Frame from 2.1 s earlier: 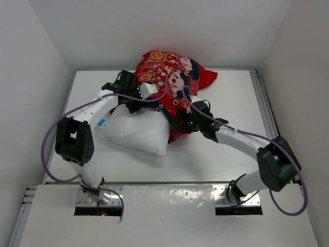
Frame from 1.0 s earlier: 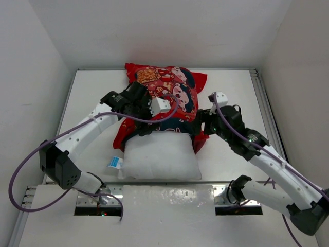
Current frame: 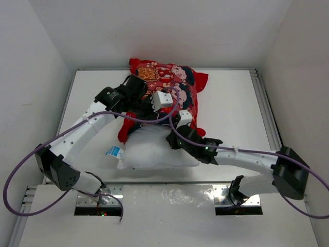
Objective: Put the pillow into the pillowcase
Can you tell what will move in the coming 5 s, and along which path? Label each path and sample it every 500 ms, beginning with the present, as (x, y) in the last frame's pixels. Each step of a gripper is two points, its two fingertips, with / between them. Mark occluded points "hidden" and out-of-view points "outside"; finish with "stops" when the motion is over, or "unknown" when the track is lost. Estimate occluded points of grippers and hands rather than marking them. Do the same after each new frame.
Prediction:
white pillow: (160, 123) (159, 111) (164, 104) (157, 103) (157, 103) (157, 99) (157, 88) (157, 86) (157, 87) (157, 89) (154, 98)
red patterned pillowcase: (164, 100) (163, 98) (163, 91) (156, 92) (156, 92) (157, 90) (156, 84) (157, 83) (157, 85) (156, 84) (153, 86)
robot's left gripper: (155, 120)/(156, 121) (162, 113)/(163, 114) (153, 125)/(153, 132) (130, 117)/(132, 123) (116, 126)/(125, 141) (128, 132)/(129, 133) (134, 119)/(134, 120) (136, 114)/(136, 115) (131, 120)/(132, 121) (135, 115)/(135, 116) (126, 116)/(127, 117)
robot's right gripper: (168, 137)/(168, 137) (178, 106)/(179, 106) (168, 99)/(182, 101) (186, 126)/(188, 126) (166, 139)/(182, 140) (152, 132)/(160, 135) (158, 97)/(158, 98) (164, 95)/(165, 96) (169, 98)/(169, 99) (156, 89)/(157, 90) (160, 134)/(174, 125)

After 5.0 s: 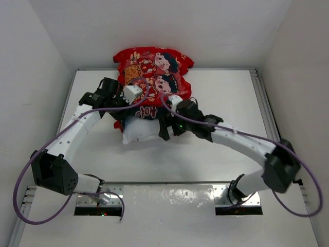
white pillow: (154, 98) (154, 100) (154, 100) (154, 100) (156, 85) (157, 87) (155, 87) (141, 89) (145, 88) (159, 85) (152, 91)
red patterned pillowcase: (153, 86) (154, 89) (154, 89) (155, 90) (156, 78) (159, 91) (158, 90) (150, 80) (153, 80) (161, 89) (155, 88)
robot's left gripper: (126, 116)/(127, 117) (122, 115)/(123, 116) (120, 119)/(120, 119) (119, 119)/(120, 119) (94, 36)/(95, 37) (78, 25)/(79, 26) (96, 26)/(97, 27) outside (70, 15)/(72, 16) (98, 21)/(99, 21) outside
robot's right gripper: (160, 134)/(174, 126) (188, 127)/(200, 124) (192, 129)/(202, 138) (192, 133)/(192, 134) (219, 45)/(219, 46) (230, 26)/(230, 27) (219, 27)/(220, 28) (276, 39)/(276, 39) (252, 27)/(252, 27) (218, 8)/(218, 8) (236, 10)/(236, 10)

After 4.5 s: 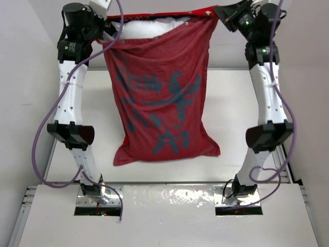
white pillow: (159, 85) (152, 91) (150, 104) (149, 104) (155, 100) (166, 100) (167, 100) (167, 101) (167, 101) (166, 100) (163, 97)
red patterned pillowcase: (161, 89) (155, 88) (153, 100) (153, 101) (157, 98) (168, 102) (169, 102) (169, 102) (169, 102) (168, 102) (166, 99)
robot's left gripper: (98, 21)/(99, 21) outside (71, 70)/(89, 86) (65, 81)/(87, 97) (122, 104)/(129, 123) (134, 105)/(143, 124) (121, 90)/(136, 103) (183, 120)/(185, 130) (174, 139)/(177, 156) (174, 146)/(180, 161) (176, 145)/(176, 146)
robot's right gripper: (218, 8)/(218, 8) (236, 10)/(237, 10) (220, 109)/(221, 109) (219, 115)/(219, 115) (222, 93)/(222, 93) (227, 85)/(227, 85) (216, 87)/(234, 92) (217, 137)/(220, 139) (206, 134)/(210, 138) (195, 139)/(200, 143) (187, 135)/(188, 135)

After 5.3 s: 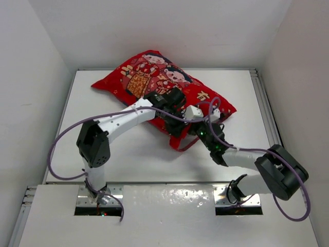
white pillow: (160, 93) (160, 93) (163, 97) (163, 98) (161, 95) (154, 92) (153, 93) (154, 93) (157, 98) stops
red patterned pillowcase: (164, 95) (164, 95) (167, 100) (167, 102) (163, 98) (154, 93) (152, 94) (152, 95) (157, 99) stops
robot's left gripper: (179, 137)/(179, 138) (180, 138)/(180, 141) (161, 104)/(165, 120) (96, 67)/(112, 71) (118, 92)/(118, 93) (102, 110)/(104, 111) (75, 95)/(91, 100) (95, 101)/(95, 101) (100, 109)/(100, 109) (55, 88)/(76, 91) (49, 84)/(72, 87)
robot's right gripper: (181, 119)/(182, 119) (180, 117)/(181, 118) (198, 140)/(212, 146) (196, 130)/(208, 137) (193, 111)/(194, 112) (200, 98)/(213, 105) (202, 106)/(215, 111) (211, 113)/(211, 113) (225, 114)/(226, 115) (239, 105)/(253, 117) (253, 120)/(272, 133)

